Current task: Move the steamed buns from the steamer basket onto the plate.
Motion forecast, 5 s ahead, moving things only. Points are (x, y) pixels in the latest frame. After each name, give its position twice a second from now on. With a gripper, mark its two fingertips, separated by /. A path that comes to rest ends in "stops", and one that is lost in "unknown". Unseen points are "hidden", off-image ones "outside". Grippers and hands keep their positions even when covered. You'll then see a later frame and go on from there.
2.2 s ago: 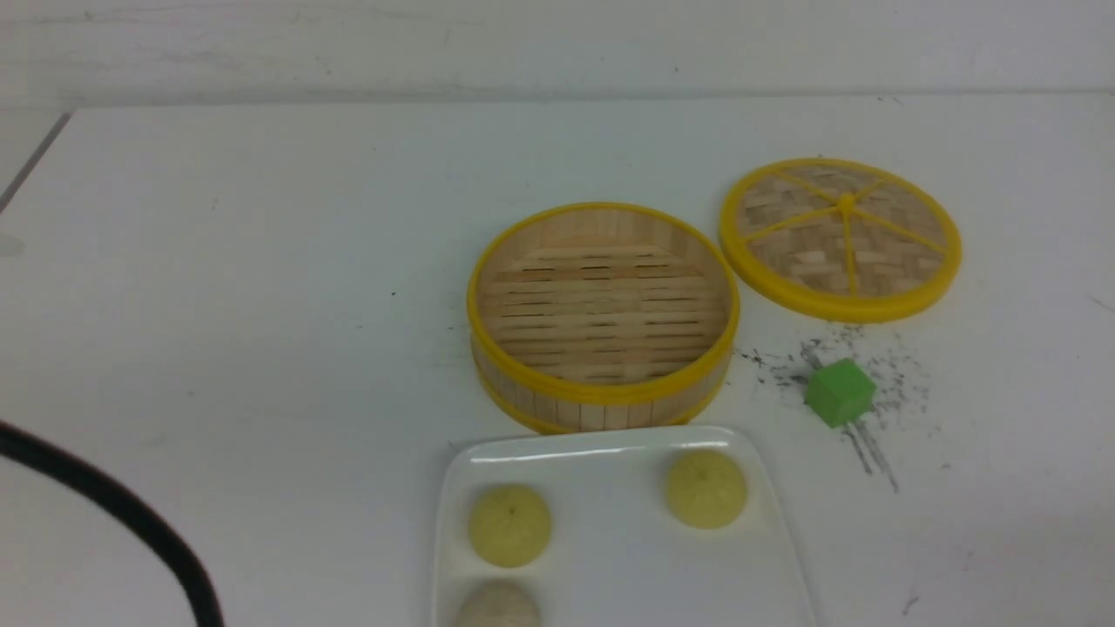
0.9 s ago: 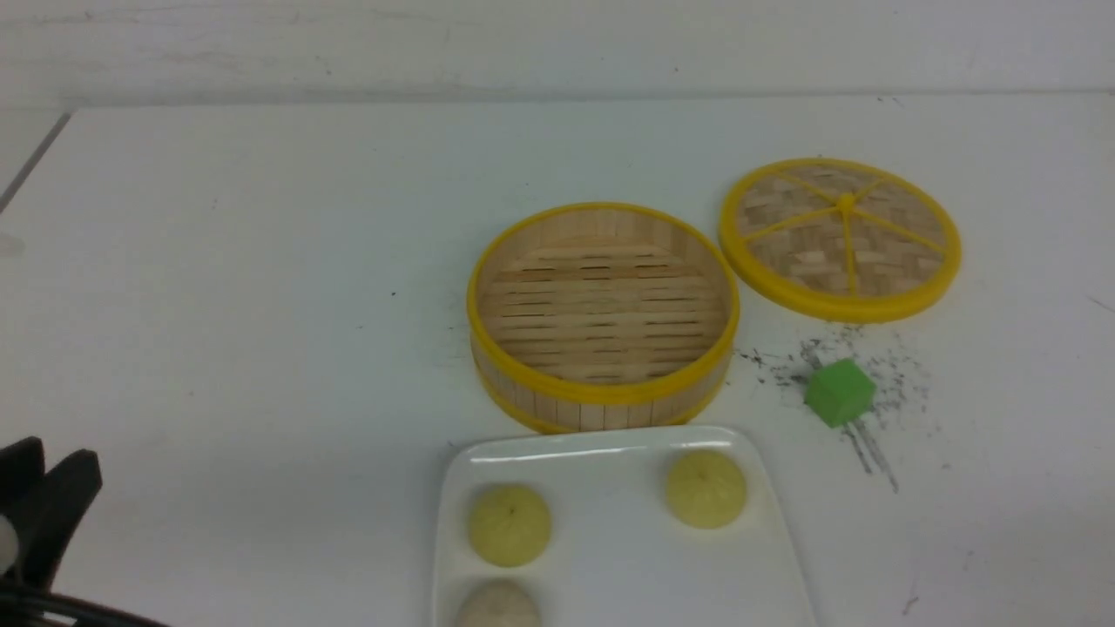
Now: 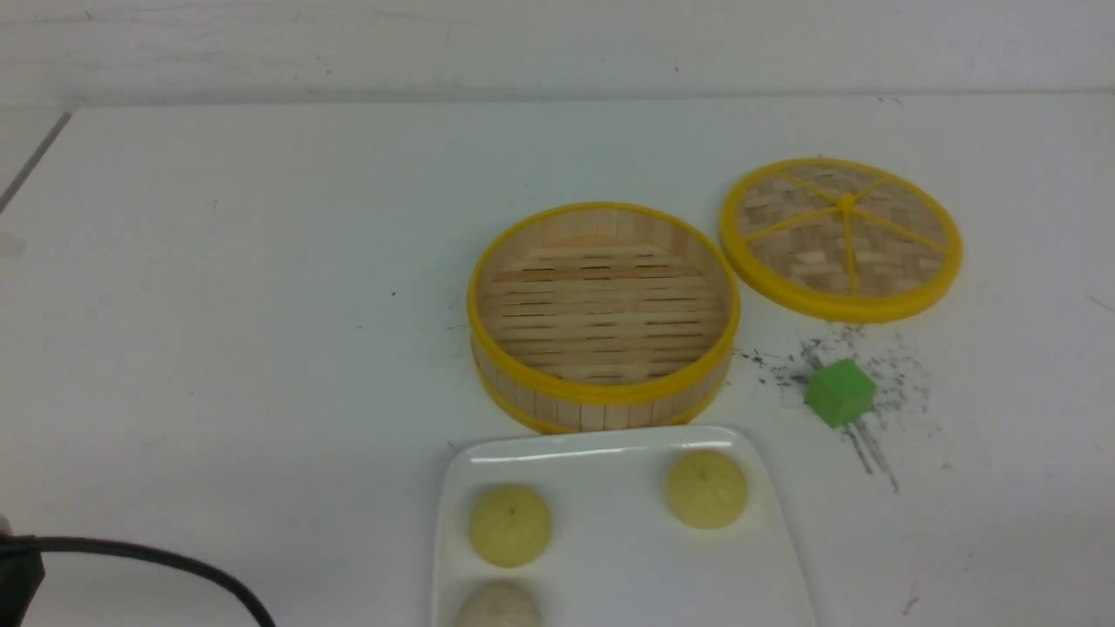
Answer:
robot's left gripper: outside/(23, 560) outside outside outside outside outside outside outside outside outside outside

